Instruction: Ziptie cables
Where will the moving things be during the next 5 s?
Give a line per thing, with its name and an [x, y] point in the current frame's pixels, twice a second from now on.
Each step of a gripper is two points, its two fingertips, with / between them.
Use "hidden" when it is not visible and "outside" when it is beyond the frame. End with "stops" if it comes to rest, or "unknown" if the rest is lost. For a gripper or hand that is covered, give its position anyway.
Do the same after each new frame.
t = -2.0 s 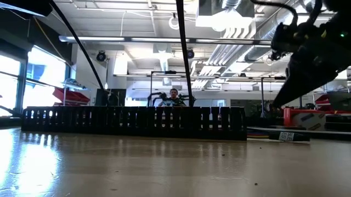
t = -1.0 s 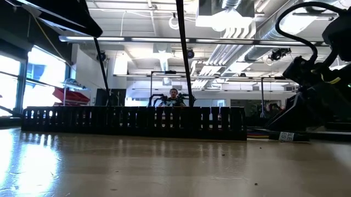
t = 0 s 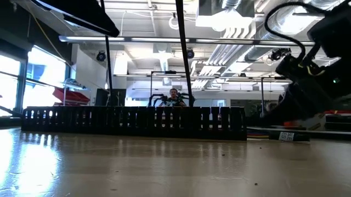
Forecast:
black slotted cable duct: [134, 122] [134, 122] [134, 122] [134, 122] [134, 122] [134, 122] [134, 122] [126, 122] [121, 122] [122, 122] [132, 123]
long black duct cover: [315, 134] [308, 125] [298, 113] [270, 74] [198, 55] [147, 71] [135, 83] [125, 98] [120, 109] [124, 114] [137, 115]
multicolored cable bundle with white label: [167, 132] [167, 132] [167, 132] [167, 132] [167, 132] [167, 132] [167, 132] [159, 132] [154, 132] [155, 133] [169, 134]
black zip tie: [108, 50] [104, 56] [97, 65] [76, 69] [77, 60] [77, 56] [77, 57] [75, 62] [77, 61] [85, 50] [87, 51]
black zip tie: [184, 50] [184, 50] [183, 50] [183, 50] [183, 50] [183, 50] [183, 50] [188, 64] [189, 73] [183, 69] [194, 53]
robot's left gripper: [119, 32]/[115, 26] [120, 35]/[117, 30] outside outside outside [55, 32]/[55, 32] [48, 67]/[48, 67] [48, 79]/[48, 79] [48, 82]/[48, 82] outside [1, 110]/[1, 110]
robot's right gripper: [258, 121]/[259, 120] [257, 146]/[260, 142] [253, 136]/[256, 136] [198, 59]/[204, 67] [98, 43]/[113, 53] [59, 77]/[77, 82] [61, 89]/[79, 95] [60, 95]/[77, 100] [73, 103]/[75, 104] [97, 92]/[101, 92] [150, 120]/[152, 118]

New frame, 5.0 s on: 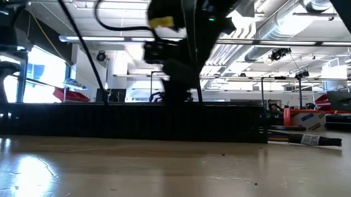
black slotted cable duct: [132, 123] [172, 124] [176, 124] [181, 124] stops
long black duct cover: [138, 115] [197, 118] [202, 118] [207, 118] [207, 111] [191, 76] [157, 49] [147, 79] [150, 86] [152, 87] [155, 88]
multicolored cable bundle with white label: [170, 135] [204, 135] [207, 135] [210, 135] [211, 135] [207, 134] stops
black zip tie: [87, 51] [128, 51] [132, 51] [136, 51] [142, 50] [151, 50] [156, 50] [156, 50] [156, 50] [160, 50] [165, 50]
black zip tie: [195, 52] [242, 52] [247, 52] [252, 52] [260, 51] [265, 51] [266, 59] [276, 61] [284, 59] [289, 62] [295, 66]
robot's left gripper: [5, 110]/[5, 110] [61, 95]/[61, 95] [63, 98]/[56, 101] [64, 97]/[57, 100] [72, 91]/[66, 93] [102, 16]/[100, 14] [92, 14]/[92, 13] [82, 55]/[82, 55] [82, 75]/[83, 75] [83, 92]/[83, 91] [83, 95]/[83, 94]
robot's right gripper: [156, 120]/[157, 118] [209, 87]/[212, 87] [220, 70]/[216, 73] [340, 102]/[308, 98] [324, 139]/[313, 132] [310, 70]/[310, 69] [254, 57]/[254, 57] [237, 61]/[237, 61] [242, 65]/[242, 65] [245, 67]/[245, 67] [253, 71]/[253, 71]

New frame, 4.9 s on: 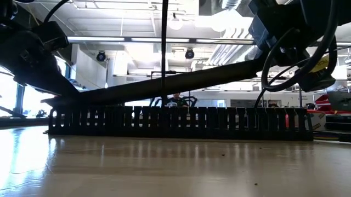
black slotted cable duct: [181, 123] [185, 123] [189, 123] [189, 123] [189, 123] [195, 123] stops
long black duct cover: [154, 88] [161, 92] [162, 87] [156, 81] [151, 76] [162, 86] [141, 69] [148, 100] [161, 141] [173, 171] [160, 175]
multicolored cable bundle with white label: [204, 133] [208, 133] [212, 134] [212, 134] [212, 134] [217, 133] [217, 133] [215, 133] stops
black zip tie: [163, 50] [172, 50] [195, 54] [195, 54] [195, 54] [188, 51] [190, 51] [196, 121] [194, 145] [201, 138] [193, 54]
black zip tie: [293, 66] [299, 66] [310, 67] [311, 72] [313, 77] [308, 76] [291, 81] [265, 120] [262, 133] [262, 131] [261, 112]
robot's left gripper: [82, 96]/[82, 96] [85, 104]/[84, 104] [93, 78]/[93, 78] [97, 74]/[96, 74] [99, 73]/[98, 73] [99, 73]/[98, 73] [99, 60]/[99, 59] [92, 43]/[90, 42] [79, 77]/[77, 76] [82, 61]/[80, 60] [77, 64]/[75, 63]
robot's right gripper: [252, 70]/[252, 70] [256, 74]/[256, 74] [264, 71]/[264, 71] [270, 64]/[270, 64] [265, 58]/[265, 58] [266, 67]/[266, 67] [279, 78]/[279, 78] [304, 130]/[304, 130] [339, 158]/[330, 150] outside outside/[259, 110]

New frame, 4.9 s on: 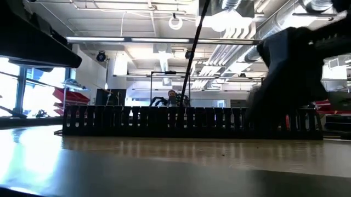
long black duct cover: [162, 178] [155, 164] [148, 157] [140, 152] [147, 151] [163, 153] [170, 153] [171, 151] [181, 128] [201, 52] [194, 68]
black zip tie: [192, 53] [198, 56] [201, 53] [204, 49] [206, 47] [206, 47] [204, 46] [201, 46] [196, 48] [179, 54] [181, 58]
black zip tie: [262, 112] [259, 112] [256, 112] [253, 112] [232, 112] [197, 112] [186, 112] [190, 111] [200, 102] [233, 75] [245, 70]
robot's left gripper: [78, 62]/[76, 61] [79, 64]/[77, 63] [80, 62]/[78, 61] [77, 62]/[75, 61] [77, 62]/[75, 60] [73, 62]/[71, 60] [72, 62]/[70, 60] [70, 26]/[67, 23] outside outside [102, 35]/[102, 35]
robot's right gripper: outside/[261, 125] outside/[253, 148] [273, 119]/[232, 115] outside/[233, 166] [259, 165]/[234, 128] [163, 142]/[166, 132] [157, 186]/[150, 158] outside [167, 135]/[170, 127] [153, 53]/[158, 62] [150, 85]/[155, 92]

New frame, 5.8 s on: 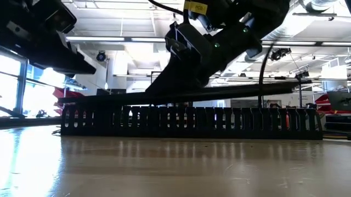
black slotted cable duct: [191, 123] [193, 123] [195, 123] [196, 123] [196, 123] [196, 123] [195, 123] [195, 123] [197, 123] [200, 123] [200, 123]
long black duct cover: [184, 95] [189, 98] [191, 99] [189, 96] [194, 99] [194, 99] [193, 93] [195, 94] [198, 98] [200, 102] [200, 104]
multicolored cable bundle with white label: [213, 132] [214, 132] [216, 132] [217, 132] [217, 132] [217, 132] [217, 132] [217, 132] [218, 133] stops
black zip tie: [265, 60] [267, 54] [269, 48] [269, 49] [271, 49] stops
robot's left gripper: [95, 70]/[95, 70] [95, 95]/[95, 95] [96, 103]/[96, 103] [105, 64]/[105, 64] [103, 83]/[103, 83] [103, 84]/[103, 84] [101, 87]/[101, 87] [101, 87]/[101, 87] [98, 108]/[98, 108] [99, 108]/[99, 108] [129, 92]/[129, 92]
robot's right gripper: [147, 94]/[152, 102] [150, 99]/[155, 105] [153, 102]/[158, 107] [147, 94]/[153, 100] [151, 99]/[157, 104] [153, 101]/[159, 106] [151, 91]/[156, 98] [155, 96]/[160, 102] [156, 98]/[162, 103] [157, 107]/[163, 111] [158, 109]/[163, 112]

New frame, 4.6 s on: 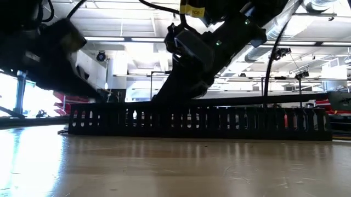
black slotted cable duct: [200, 123] [200, 123] [202, 123] [202, 123] [202, 123] [204, 123] stops
long black duct cover: [200, 103] [200, 104] [202, 105] [202, 106] [202, 106] [204, 106] [206, 106] stops
multicolored cable bundle with white label: [220, 133] [220, 133] [221, 133] [222, 133] [222, 133] [223, 133] stops
black zip tie: [186, 63] [186, 63] [187, 63] [194, 59] [195, 58] stops
black zip tie: [273, 50] [273, 50] [306, 104] [317, 117] [318, 118] [317, 118] [316, 118] [315, 117] [315, 117] [309, 115] [299, 114]
robot's left gripper: [103, 98]/[103, 98] [134, 98]/[134, 98] [138, 116]/[138, 116] [138, 117]/[138, 117] [138, 116]/[138, 116] [161, 92]/[161, 92] [206, 113]/[206, 113] [205, 124]/[205, 124] stops
robot's right gripper: [157, 108]/[163, 112] [158, 109]/[163, 113] [159, 110]/[164, 113] [187, 81]/[190, 86] [215, 123]/[210, 121] [213, 123]/[210, 121] [213, 123]/[211, 121] [219, 115]/[213, 114] [232, 81]/[218, 87] [304, 93]/[273, 103] [290, 121]/[270, 117]

